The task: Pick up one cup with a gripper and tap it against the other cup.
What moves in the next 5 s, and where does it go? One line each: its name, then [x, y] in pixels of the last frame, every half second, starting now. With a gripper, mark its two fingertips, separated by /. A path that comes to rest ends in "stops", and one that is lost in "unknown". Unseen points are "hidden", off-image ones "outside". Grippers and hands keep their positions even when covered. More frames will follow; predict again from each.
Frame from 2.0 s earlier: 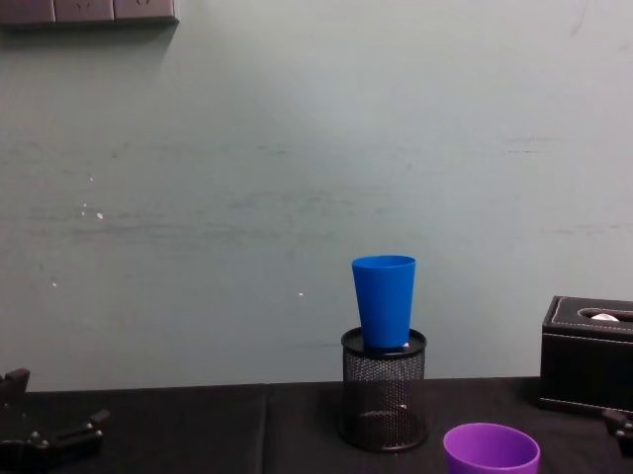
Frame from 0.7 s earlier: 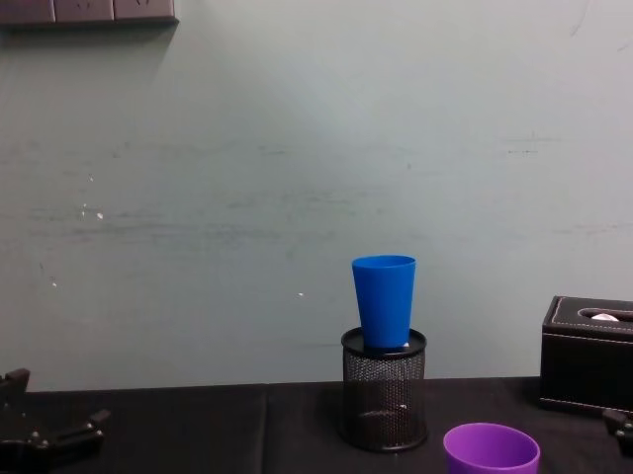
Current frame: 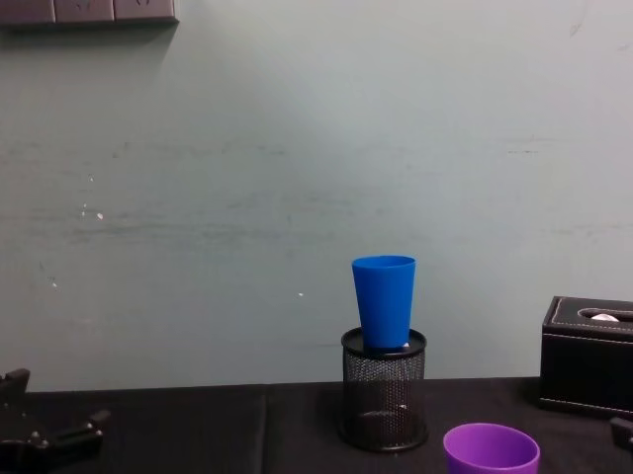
robot's right gripper: [617, 433]/outside [613, 460]/outside outside outside/[614, 449] outside/[575, 452] outside/[552, 446] outside/[533, 446] outside/[514, 446] outside/[507, 441] outside/[506, 439] outside/[500, 442]

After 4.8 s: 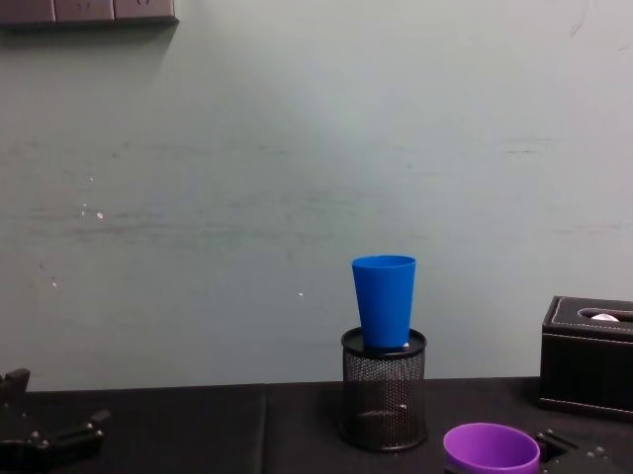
purple cup: [492, 454] [493, 454] [493, 454] [490, 449] [485, 424] [483, 406] [483, 404] [505, 391] [519, 381] [503, 370] [477, 346]
robot's right gripper: outside/[504, 440] outside/[498, 443] outside/[497, 444] [451, 467]/[495, 436] [446, 414]/[490, 386] [444, 381]/[489, 354] [444, 383]/[489, 356] [464, 368]/[511, 345] [482, 356]/[531, 336] [469, 348]/[517, 329] [442, 324]/[488, 307]

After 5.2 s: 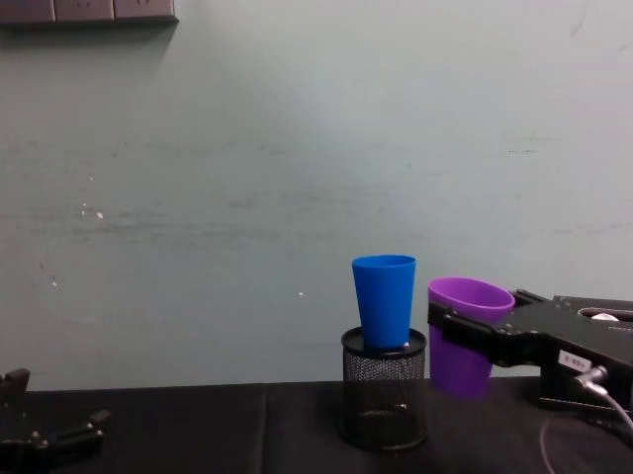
purple cup: [467, 335] [452, 319] [438, 303] [427, 292] [421, 289] [419, 288] [423, 290] [433, 294] [443, 298] [451, 307] [455, 312]
robot's right gripper: [432, 311]/[477, 295] [416, 289]/[460, 274] [403, 272]/[445, 258] [394, 271]/[436, 257] [390, 270]/[431, 256] [388, 265]/[428, 250] [393, 272]/[434, 257] [401, 271]/[442, 256] [410, 276]/[452, 261] [420, 285]/[463, 270] [421, 288]/[464, 273]

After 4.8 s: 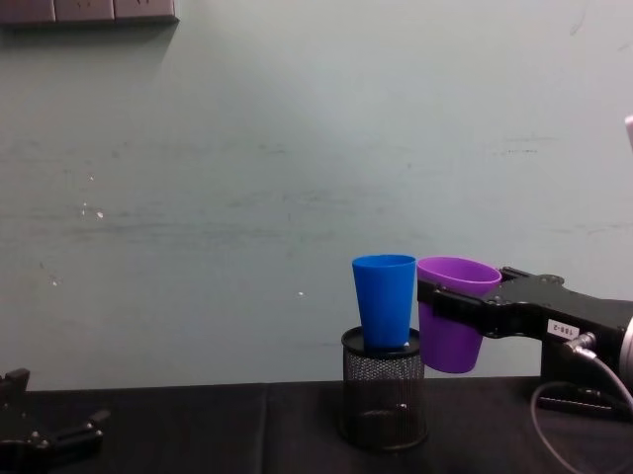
purple cup: [455, 312] [454, 311] [454, 311] [454, 311] [455, 314] [457, 321] [459, 327] [459, 342] [460, 358] [461, 363] [473, 368]
robot's right gripper: [422, 288]/[465, 273] [421, 287]/[464, 272] [420, 287]/[463, 272] [420, 287]/[463, 272] [420, 287]/[463, 272] [421, 293]/[464, 278] [424, 299]/[467, 284] [423, 315]/[466, 298] [422, 337]/[467, 316] [423, 338]/[468, 316] [432, 344]/[477, 322]

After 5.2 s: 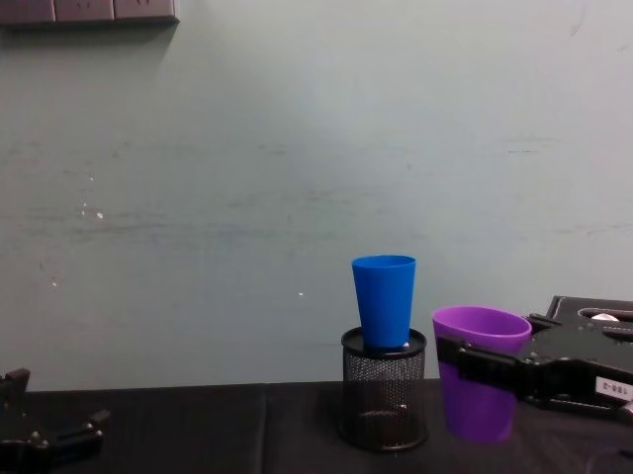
purple cup: [481, 371] [484, 393] [488, 415] [492, 437] [495, 445] [497, 451] stops
robot's right gripper: [441, 346]/[486, 324] [455, 377]/[500, 354] [453, 413]/[497, 388] [454, 440]/[497, 411] [461, 456]/[503, 427] [460, 469]/[502, 439] stops

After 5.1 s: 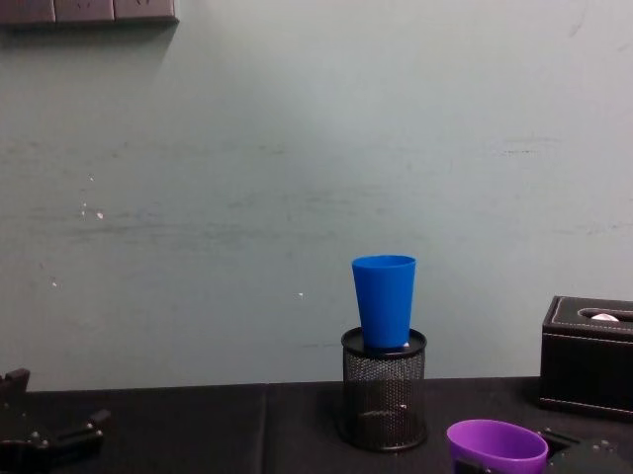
robot's right gripper: [460, 471]/[501, 440] [460, 471]/[501, 440] outside/[511, 436] outside/[511, 436] [451, 451]/[508, 411] [450, 400]/[509, 365] [450, 405]/[509, 370] [450, 406]/[509, 371] [460, 396]/[520, 365] [492, 384]/[557, 358] [534, 376]/[604, 357]

